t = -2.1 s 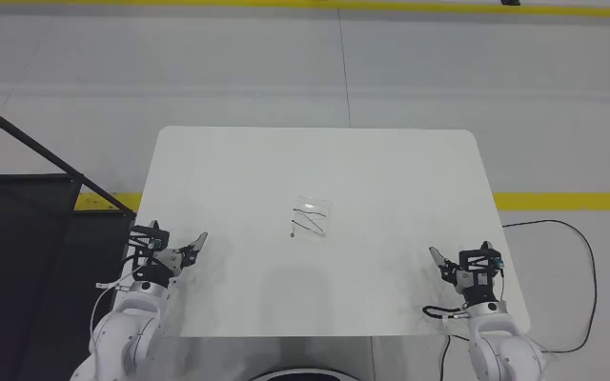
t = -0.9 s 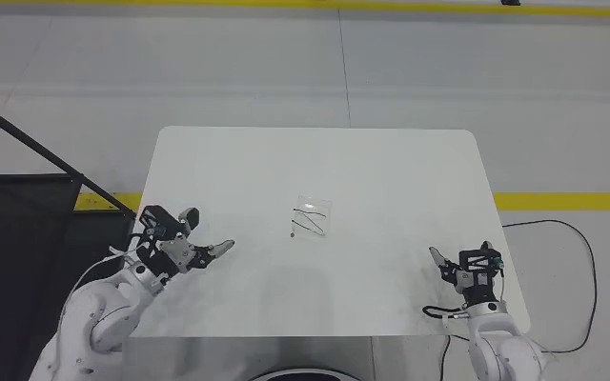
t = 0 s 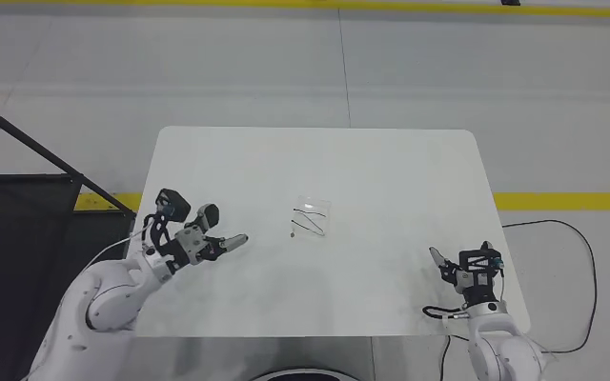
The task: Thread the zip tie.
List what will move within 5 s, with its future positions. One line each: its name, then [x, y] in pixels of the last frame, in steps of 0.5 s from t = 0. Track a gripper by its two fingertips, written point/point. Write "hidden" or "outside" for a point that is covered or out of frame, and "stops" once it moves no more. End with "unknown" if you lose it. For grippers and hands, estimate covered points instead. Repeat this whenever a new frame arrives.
robot's left gripper: [214, 207]/[248, 241] [241, 219]/[269, 243] [245, 211]/[273, 218] [259, 211]/[290, 207] [265, 208]/[294, 197] [274, 207]/[303, 194] [279, 211]/[306, 199] [285, 208]/[307, 197] [291, 206]/[306, 198] [292, 207]/[304, 201] [295, 207]/[303, 202]

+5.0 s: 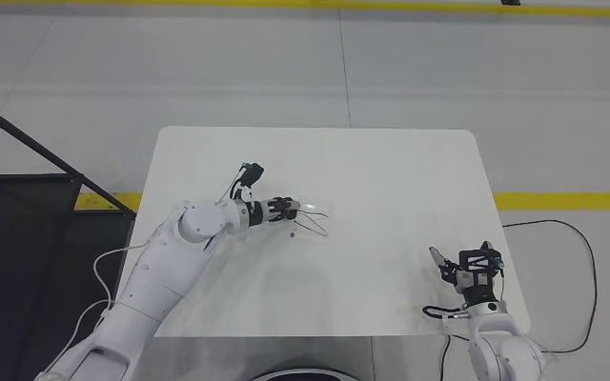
black zip tie: [311, 212] [313, 213] [314, 211] [314, 207] [314, 206] [315, 206] [318, 212] [322, 221] [325, 224] [327, 228] [329, 230]
robot's left gripper: [295, 207]/[303, 202] [298, 207]/[299, 206] [300, 204]/[300, 204] [296, 197]/[296, 197] [292, 195]/[292, 195] [297, 197]/[297, 197] [295, 199]/[295, 199] [306, 210]/[306, 210] [310, 211]/[310, 211] [316, 218]/[316, 218] [318, 219]/[318, 219]
robot's right gripper: [429, 249]/[489, 244] [428, 249]/[489, 244] [428, 249]/[489, 244] [426, 248]/[485, 239] [433, 243]/[495, 236] [393, 251]/[443, 227] [357, 248]/[392, 216] [353, 255]/[375, 222] [361, 257]/[362, 229] [353, 254]/[348, 235] [347, 247]/[342, 235]

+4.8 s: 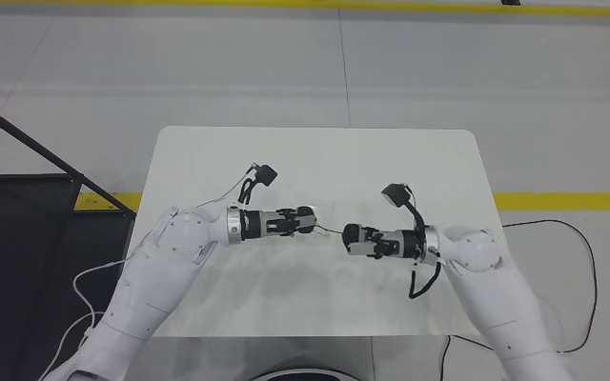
black zip tie: [329, 230] [329, 231] [330, 232] [330, 233] [331, 235] [341, 224] [351, 212] [349, 211] [345, 207] stops
robot's left gripper: [317, 218]/[317, 218] [317, 219]/[317, 220] [317, 220]/[317, 221] [317, 223]/[317, 223] [317, 223]/[317, 223] [311, 206]/[316, 211] [311, 212]/[316, 224] [312, 211]/[317, 223] [324, 201]/[321, 221] [335, 196]/[338, 207] [338, 196]/[340, 204]
robot's right gripper: [350, 249]/[344, 234] [340, 240]/[338, 235] [339, 239]/[338, 237] [340, 238]/[339, 236] [340, 238]/[339, 238] [346, 225]/[346, 225] [357, 216]/[357, 216] [351, 214]/[351, 214] [351, 211]/[351, 211] stops

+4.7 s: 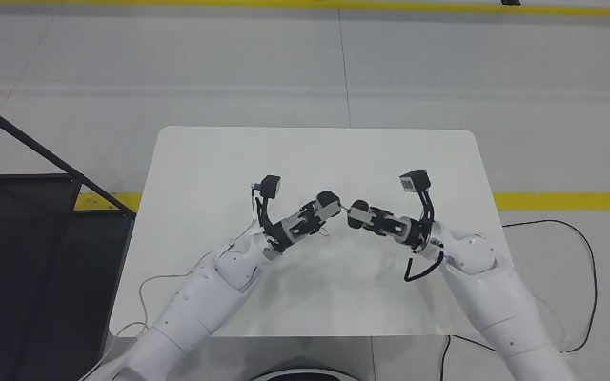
black zip tie: [342, 206] [342, 206] [342, 206] [341, 207] [336, 201] [308, 192] [277, 189] [265, 182] [250, 181] [235, 173] [220, 165]
robot's left gripper: [336, 196]/[338, 206] [339, 196]/[340, 203] [340, 198]/[341, 202] [341, 199]/[341, 200] [339, 196]/[339, 196] [302, 184]/[302, 184] [276, 183]/[276, 183] [259, 176]/[259, 176] [253, 174]/[253, 174] [241, 169]/[241, 169] [215, 158]/[215, 158]
robot's right gripper: [348, 210]/[347, 210] [348, 209]/[347, 209] [347, 210]/[347, 210] [347, 210]/[347, 210] [347, 211]/[346, 210] [339, 218]/[344, 208] [328, 224]/[341, 210] [291, 233]/[334, 210] [290, 239]/[335, 213] [277, 236]/[325, 206] [281, 227]/[313, 208]

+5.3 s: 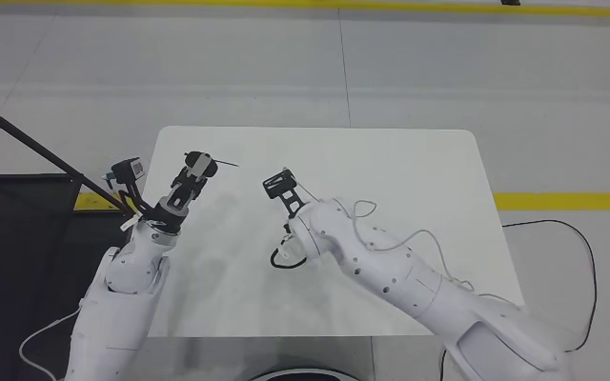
black zip tie: [212, 160] [212, 160] [212, 160] [216, 161] [226, 163] [239, 166] [258, 180] [277, 194] [295, 208] [306, 219] [305, 219]
curved black zip tie: hidden hidden hidden hidden hidden hidden hidden hidden [313, 226] [300, 241] [301, 234]
robot's left gripper: [208, 153]/[208, 154] [208, 153]/[208, 153] [208, 153]/[208, 153] [208, 153]/[208, 153] [218, 155]/[218, 155] [234, 156]/[234, 157] [261, 166]/[261, 166] [283, 187]/[284, 187] [301, 203]/[302, 204] [310, 219]/[310, 219] [310, 219]/[310, 219]
robot's right gripper: [287, 224]/[310, 211] [293, 222]/[303, 216] [296, 220]/[300, 218] [300, 218]/[300, 218] [314, 207]/[315, 207] [322, 215]/[322, 215] [318, 211]/[318, 211] [319, 223]/[320, 223] [307, 230]/[307, 230] [297, 250]/[297, 249] [298, 240]/[299, 239]

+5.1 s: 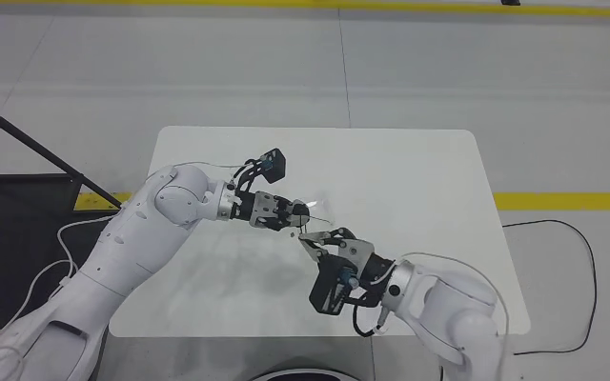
curved black zip tie: [301, 232] [301, 227] [300, 224] [299, 225] [301, 226] [300, 227] [300, 226] [302, 221] [307, 213] [312, 205] [313, 203]
robot's right gripper: [298, 236]/[299, 236] [299, 230]/[299, 229] [300, 226]/[300, 226] [299, 227]/[300, 226] [300, 229]/[301, 228] [299, 230]/[300, 230] [300, 228]/[300, 227] [303, 223]/[303, 223] [306, 213]/[307, 213] [314, 200]/[315, 200] [318, 198]/[319, 198]

